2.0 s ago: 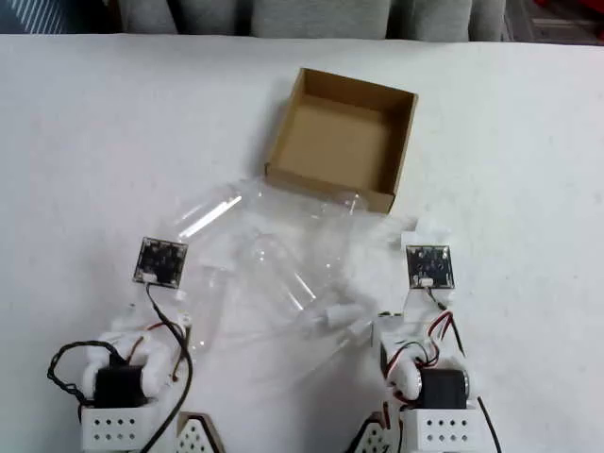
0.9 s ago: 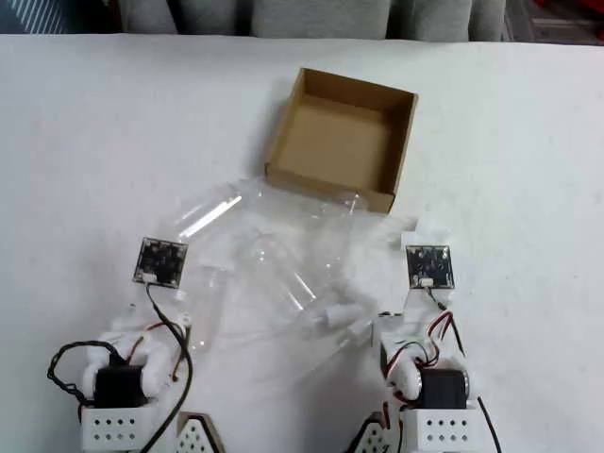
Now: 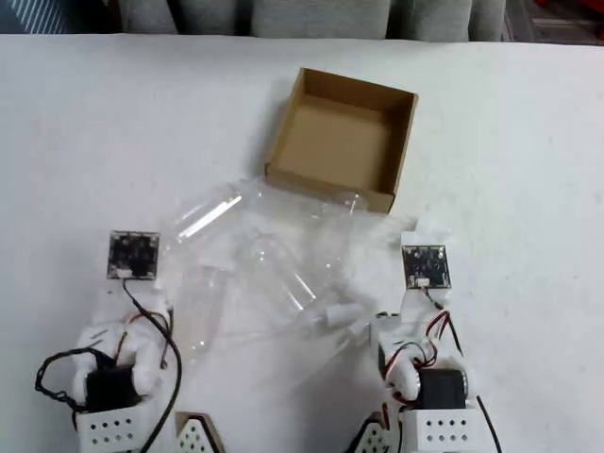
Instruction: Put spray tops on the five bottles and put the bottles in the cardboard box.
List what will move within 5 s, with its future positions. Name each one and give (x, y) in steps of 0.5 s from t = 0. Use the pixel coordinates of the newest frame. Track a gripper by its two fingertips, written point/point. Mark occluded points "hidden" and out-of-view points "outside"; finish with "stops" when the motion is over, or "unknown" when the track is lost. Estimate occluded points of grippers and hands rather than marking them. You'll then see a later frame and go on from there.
cardboard box: (342, 141) (342, 141) (342, 141) (342, 141) (342, 141) (342, 141) (342, 141) (342, 141) (342, 141) (313, 144) (306, 147)
clear plastic bottle: (208, 216) (208, 216) (208, 216) (208, 216) (208, 216) (208, 216) (208, 216) (208, 216) (208, 216) (191, 236) (185, 241)
clear plastic bottle: (286, 208) (286, 208) (286, 208) (286, 208) (286, 208) (286, 208) (286, 208) (286, 208) (286, 208) (277, 226) (275, 231)
white spray top: (361, 329) (361, 329) (361, 329) (361, 331) (361, 331) (361, 331) (361, 331) (361, 331) (361, 331) (366, 344) (370, 346)
left gripper: (140, 276)/(147, 276) (132, 249)/(141, 249) (118, 235)/(126, 235) (87, 240)/(95, 237) (91, 239)/(98, 236) stops
right gripper: (384, 312)/(395, 313) (384, 311)/(395, 312) (390, 301)/(401, 302) (466, 260)/(476, 263) (442, 211)/(460, 215) (415, 183)/(430, 185) (413, 165)/(428, 167) (412, 157)/(427, 159) (392, 163)/(408, 163) (373, 162)/(385, 158) (367, 158)/(381, 152)

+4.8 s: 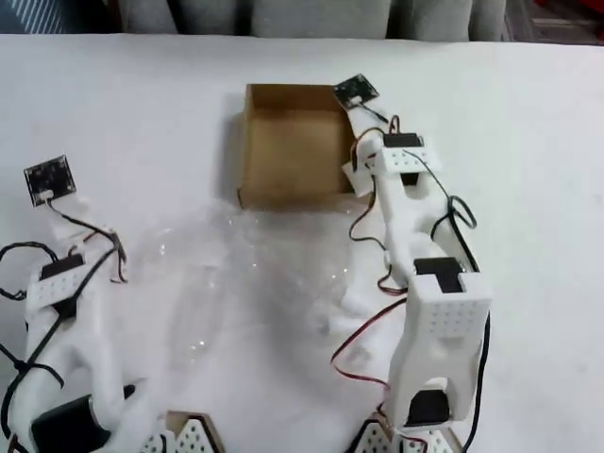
clear plastic bottle: (334, 244) (334, 244) (334, 244) (336, 244) (339, 244) (361, 251) (382, 260) (383, 263) stops
left gripper: (92, 236)/(99, 233) (92, 236)/(99, 233) (92, 236)/(99, 233) (92, 236)/(99, 233) (92, 236)/(99, 233) (92, 236)/(99, 233) (92, 236)/(99, 233) (92, 236)/(99, 233) (161, 214)/(180, 229) (230, 193)/(260, 224) (287, 198)/(312, 240)
right gripper: (365, 164)/(377, 158) (370, 148)/(389, 143) (351, 217)/(379, 213) (338, 231)/(374, 224) (326, 245)/(368, 234) (343, 253)/(385, 245) (376, 288)/(379, 240) (373, 291)/(379, 239) outside outside outside

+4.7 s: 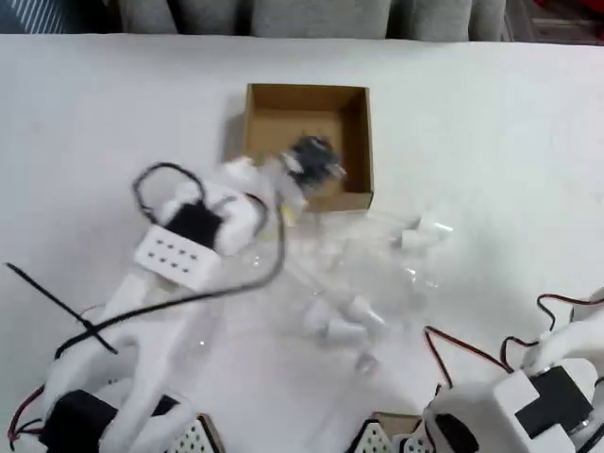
clear plastic bottle: (385, 266) (385, 266) (385, 266) (386, 266) (390, 263) (364, 224) (288, 176) (210, 193) (133, 210) (102, 216) (106, 208)
white spray top: (413, 240) (413, 240) (413, 240) (413, 240) (413, 240) (413, 240) (413, 240) (413, 240) (413, 240) (415, 239) (436, 222)
left gripper: (258, 184)/(293, 223) (306, 207)/(326, 252) (354, 229)/(359, 281) (394, 247)/(386, 304) (398, 244)/(396, 298) (362, 203)/(380, 250) (274, 155)/(313, 192) (193, 176)/(236, 192) (112, 196)/(160, 192) (80, 204)/(129, 192) (85, 193)/(136, 181)
right gripper: outside outside outside outside outside outside outside outside (404, 223)/(436, 215) (398, 229)/(434, 228) (416, 214)/(449, 222)

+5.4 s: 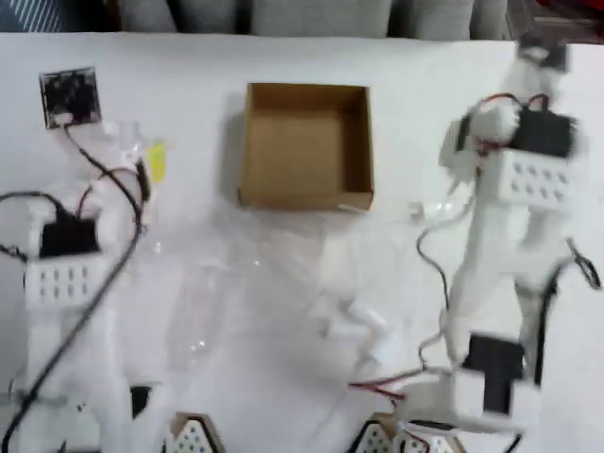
clear plastic bottle: (123, 174) (219, 201) (226, 225) (229, 239) stops
white spray top: (494, 172) (569, 42) (377, 55) (270, 64) (278, 69) (271, 74) (263, 88) (260, 134) (251, 177) (249, 184) (246, 184)
left gripper: (102, 147)/(162, 140) (214, 159)/(272, 181) (227, 182)/(281, 206) (232, 195)/(283, 217) (227, 193)/(277, 211) stops
right gripper: (474, 160)/(510, 168) (541, 27)/(596, 34) (345, 44)/(401, 36) (236, 57)/(290, 40) (248, 63)/(298, 46) (242, 67)/(290, 50) (235, 76)/(281, 59) (230, 109)/(281, 85) (249, 113)/(318, 79) (279, 116)/(320, 100) (282, 130)/(295, 128)

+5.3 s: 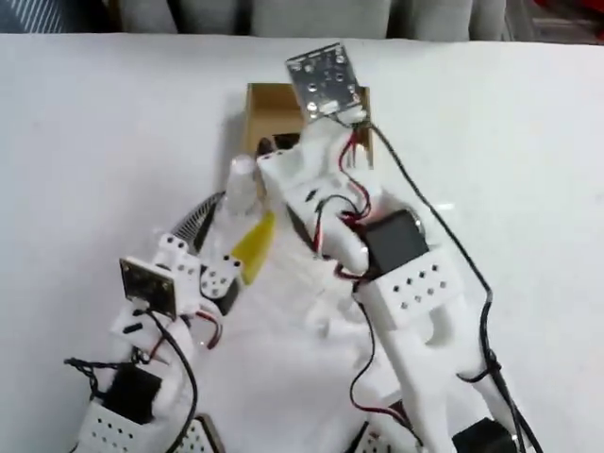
clear plastic bottle: (226, 236) (215, 230) (222, 197) (243, 176) (263, 174) (283, 171) (282, 183) (282, 187) (275, 155) (268, 132) (261, 108)
white spray top: (242, 185) (227, 176) (222, 137) (236, 109) (252, 101) (269, 93) (262, 106) (252, 119) (255, 96) (254, 76) (253, 56)
left gripper: (226, 192)/(273, 210) (210, 182)/(263, 199) (206, 153)/(262, 165) (220, 138)/(276, 144) (236, 138)/(293, 138) (252, 139)/(310, 131) (250, 149)/(308, 141) (244, 156)/(304, 147) (241, 125)/(299, 119) (242, 99)/(292, 95) (242, 74)/(285, 72)
right gripper: (264, 138)/(276, 135) (319, 171)/(331, 168) (329, 214)/(340, 212) (313, 229)/(322, 226) (293, 239)/(302, 234) (273, 248)/(281, 242) (277, 241)/(285, 237) (290, 230)/(297, 227) (334, 226)/(343, 226) (352, 223)/(361, 223) (369, 220)/(378, 220)

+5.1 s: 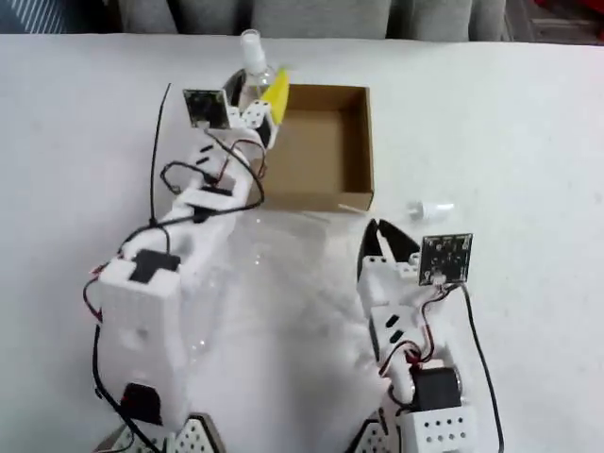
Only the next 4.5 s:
white spray top: (253, 52) (254, 52) (256, 53) (259, 55) (261, 55) (261, 53) (262, 52) (264, 54) stops
left gripper: (243, 69)/(284, 67) (244, 67)/(285, 66) (246, 69)/(286, 67) (248, 71)/(286, 70) (248, 72)/(289, 73) (244, 76)/(290, 77) (238, 83)/(289, 86) (225, 108)/(279, 113) (212, 133)/(268, 141) (142, 177)/(166, 176)

